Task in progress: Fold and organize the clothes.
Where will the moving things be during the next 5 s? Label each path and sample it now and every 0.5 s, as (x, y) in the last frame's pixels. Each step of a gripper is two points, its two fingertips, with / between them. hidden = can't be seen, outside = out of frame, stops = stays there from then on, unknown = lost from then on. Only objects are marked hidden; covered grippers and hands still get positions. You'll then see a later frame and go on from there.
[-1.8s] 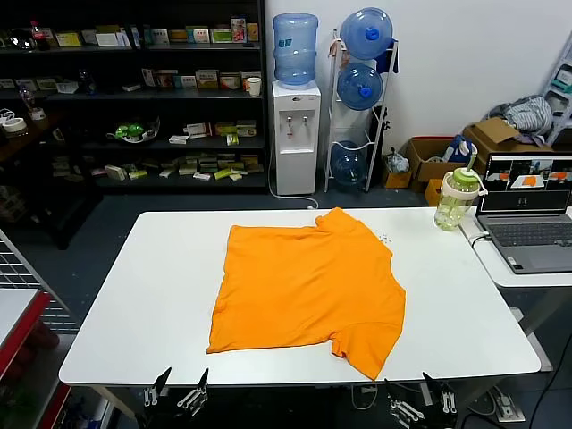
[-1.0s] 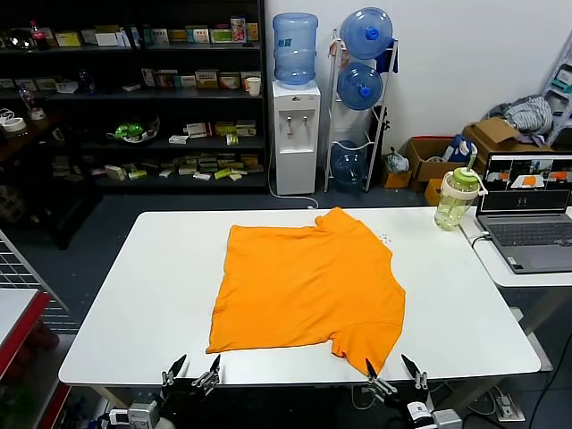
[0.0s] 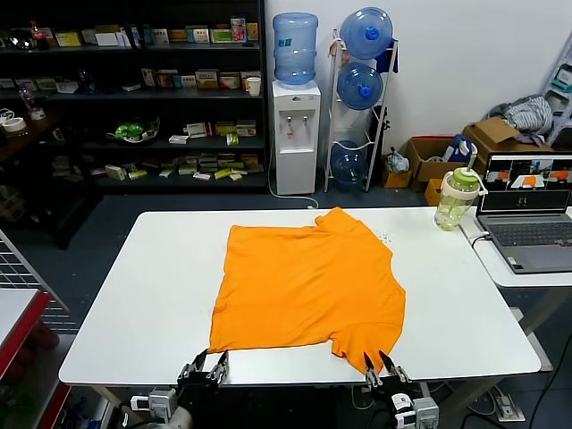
robot's left gripper: (203, 349)/(228, 349) (216, 348)/(220, 348) (213, 351)/(215, 352) (212, 358)/(214, 358) (206, 315)/(208, 315) (208, 287)/(210, 288) (200, 282)/(216, 283) (194, 310)/(226, 311) (199, 319)/(230, 318) (207, 320)/(231, 319) (217, 320)/(223, 320)
robot's right gripper: (381, 354)/(365, 355) (377, 358)/(374, 359) (385, 361)/(382, 361) (397, 360)/(394, 360) (394, 307)/(391, 307) (379, 276)/(376, 276) (384, 268)/(365, 268) (405, 295)/(374, 297) (407, 309)/(376, 310) (401, 315)/(382, 316) (395, 314)/(392, 314)

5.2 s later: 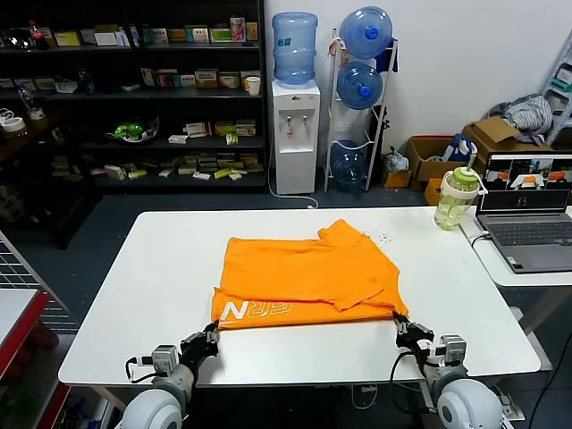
orange T-shirt: (311, 280) (312, 288) (315, 312) (315, 319) stops
robot's left gripper: (217, 320)/(219, 320) (206, 322)/(208, 322) (208, 353)/(210, 353) (208, 367)/(210, 367) (194, 334)/(215, 334) (188, 284)/(220, 283) (204, 270)/(233, 268) (211, 271)/(239, 270) (214, 270)/(237, 270) (224, 272)/(230, 272) (226, 270)/(228, 270)
robot's right gripper: (396, 313)/(394, 313) (402, 327)/(399, 327) (410, 358)/(407, 357) (425, 366)/(404, 365) (445, 330)/(407, 330) (414, 269)/(382, 267) (382, 252)/(353, 250) (373, 254)/(346, 254) (367, 260)/(347, 260) (358, 264)/(354, 264) (359, 258)/(356, 258)

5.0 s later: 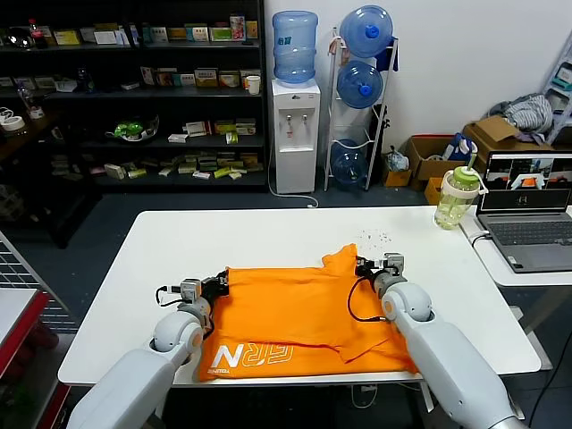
orange T-shirt: (315, 319) (310, 321) (311, 332) (311, 335) (312, 338) (312, 340) (312, 340) (311, 340) (298, 340) (215, 332) (169, 328)
robot's left gripper: (226, 270)/(228, 270) (219, 266)/(220, 266) (221, 287)/(223, 288) (221, 307)/(223, 307) (210, 314)/(225, 315) (201, 326)/(234, 327) (201, 334)/(229, 335) (215, 337)/(224, 337) (208, 330)/(210, 330) (131, 318)/(134, 318) (74, 299)/(77, 299)
robot's right gripper: (359, 258)/(356, 258) (368, 263)/(366, 263) (378, 279)/(376, 279) (385, 297)/(383, 297) (401, 310)/(381, 311) (414, 317)/(380, 319) (414, 316)/(380, 318) (413, 315)/(379, 316) (411, 307)/(377, 308) (402, 300)/(369, 301) (400, 299)/(367, 299)

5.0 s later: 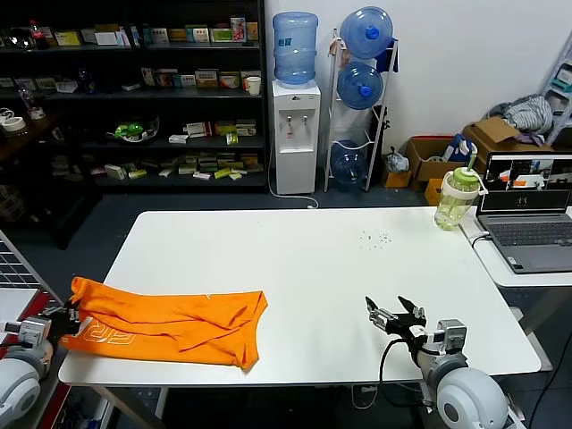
orange T-shirt: (169, 328) (196, 329) (207, 328) (208, 329) (208, 329) (208, 329) (208, 329) (208, 329) (209, 329) (213, 327) (196, 319)
robot's left gripper: (74, 299)/(77, 299) (162, 308)/(164, 308) (213, 303)/(216, 303) (224, 306)/(237, 306) (185, 304)/(217, 304) (146, 310)/(177, 312) (149, 312)/(178, 314) (154, 319)/(180, 321) (168, 322)/(178, 323) (177, 315)/(179, 315) (179, 301)/(182, 301)
robot's right gripper: (400, 299)/(367, 299) (402, 306)/(368, 306) (402, 310)/(369, 309) (400, 310)/(367, 309) (400, 309)/(367, 308) (404, 310)/(371, 309) (403, 311)/(370, 310) (403, 312)/(370, 311) (404, 313)/(370, 312) (405, 313)/(372, 312) (404, 297)/(371, 297)

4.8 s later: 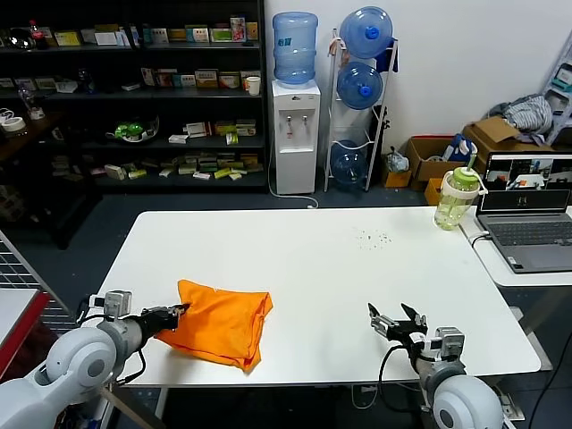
orange T-shirt: (217, 324) (164, 310) (126, 301) (124, 300) (210, 298) (258, 296) (286, 296) (307, 299) (315, 303) stops
robot's left gripper: (185, 305)/(187, 305) (142, 290)/(145, 290) (79, 276)/(81, 276) (103, 282)/(106, 282) (238, 283)/(240, 283) (296, 285)/(298, 284) (324, 282)/(326, 282) (338, 281)/(347, 281) (301, 272)/(328, 268) (198, 278)/(227, 276) (155, 289)/(189, 295)
robot's right gripper: (403, 306)/(370, 306) (412, 285)/(377, 286) (420, 276)/(385, 278) (428, 279)/(391, 280) (442, 296)/(404, 294) (444, 301)/(407, 298) (444, 301)/(407, 298) (444, 302)/(406, 299) (444, 290)/(407, 289) (474, 284)/(437, 285) (493, 294)/(453, 296)

